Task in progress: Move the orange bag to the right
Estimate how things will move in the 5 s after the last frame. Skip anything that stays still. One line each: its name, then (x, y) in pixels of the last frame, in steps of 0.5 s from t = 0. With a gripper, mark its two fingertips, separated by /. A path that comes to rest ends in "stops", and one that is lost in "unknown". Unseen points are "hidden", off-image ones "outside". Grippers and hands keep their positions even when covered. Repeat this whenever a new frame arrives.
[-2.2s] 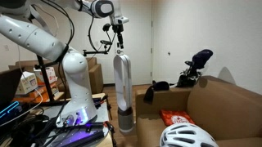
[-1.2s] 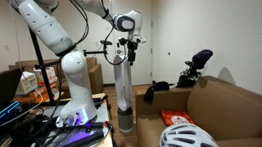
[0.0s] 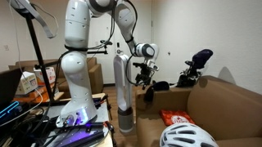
gripper: (143, 90)/(136, 87) (147, 97)/(140, 94) (155, 103)/(146, 100) (160, 115)/(150, 111) (164, 114)/(154, 112) (167, 116)/(158, 116) (169, 118)/(160, 119) (169, 121)/(162, 121) (166, 123)/(163, 123) (167, 128)/(167, 128) (169, 134)/(167, 134)

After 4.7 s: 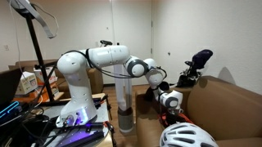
orange bag: (178, 120) (178, 120) (178, 120) (178, 120) (178, 120) (178, 120) (178, 120) (178, 120) (179, 122) (181, 126) hidden
gripper: (168, 132)/(168, 132) (169, 133)/(165, 132) (170, 122)/(162, 121) (174, 115)/(165, 116) (173, 116)/(164, 118) (172, 117)/(163, 119) (173, 120)/(166, 121) (171, 123)/(168, 124) (172, 126)/(171, 126) (172, 136)/(172, 136) outside

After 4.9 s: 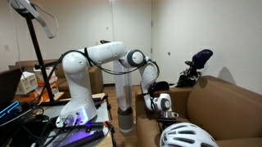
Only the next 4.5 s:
orange bag: hidden (170, 142) (167, 142) (164, 142) (162, 140) (161, 137) (160, 135) stops
gripper: (170, 143)/(169, 143) outside outside (157, 145)/(147, 141) (156, 140)/(145, 135) (152, 137)/(142, 132) (155, 129)/(145, 126) (158, 118)/(149, 117) (160, 118)/(150, 115) (159, 112)/(149, 110)

